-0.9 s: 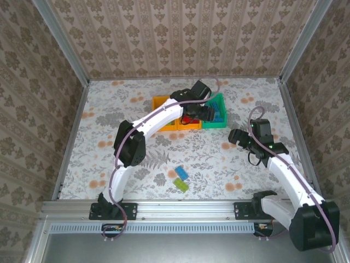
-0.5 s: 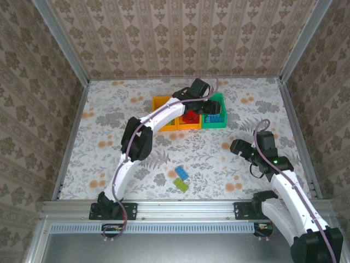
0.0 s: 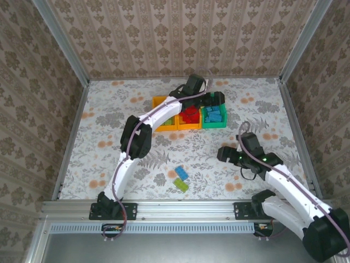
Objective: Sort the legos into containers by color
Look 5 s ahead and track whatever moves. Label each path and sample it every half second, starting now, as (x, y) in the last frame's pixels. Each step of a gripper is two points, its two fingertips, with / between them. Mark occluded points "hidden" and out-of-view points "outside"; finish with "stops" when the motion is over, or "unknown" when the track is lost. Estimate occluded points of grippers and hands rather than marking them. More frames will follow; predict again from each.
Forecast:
blue lego brick: (182, 173) (182, 173) (185, 165) (189, 158) (202, 131) (215, 108) (213, 105) stops
robot's left gripper: (208, 104)/(223, 101) (191, 102)/(205, 98) (162, 106)/(177, 101) (143, 113)/(158, 106) (139, 127)/(156, 124) (154, 148)/(172, 155) (168, 168)/(182, 181) (174, 177)/(188, 190) (174, 179)/(187, 191) (176, 179)/(184, 188) (175, 171)/(184, 179)
robot's right gripper: (220, 154)/(236, 158) (190, 164)/(205, 159) (173, 171)/(186, 164) (177, 169)/(182, 165) (199, 120)/(205, 119) (213, 100)/(218, 100) (208, 100)/(221, 101) (207, 95)/(225, 97) (214, 96)/(233, 99) (221, 97)/(240, 101) (223, 100)/(242, 104)

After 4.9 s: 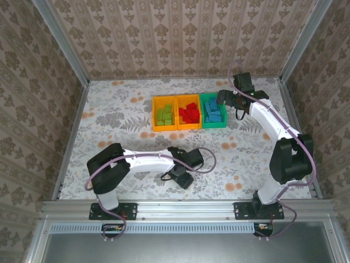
robot's left gripper: (175, 175)/(184, 183) (174, 157)/(184, 163) (170, 143)/(181, 149) (161, 113)/(173, 115) (160, 111)/(171, 112) (156, 109)/(174, 110) (154, 108)/(173, 113) (143, 110)/(163, 115) (109, 116)/(130, 117) (104, 126)/(123, 125) (101, 125)/(121, 123)
robot's right gripper: (222, 99)/(241, 103) (225, 103)/(244, 107) (226, 104)/(245, 109) (226, 113)/(245, 118) (227, 115)/(246, 120) (228, 117)/(247, 122) (232, 120)/(252, 122) (237, 123)/(257, 123) stops

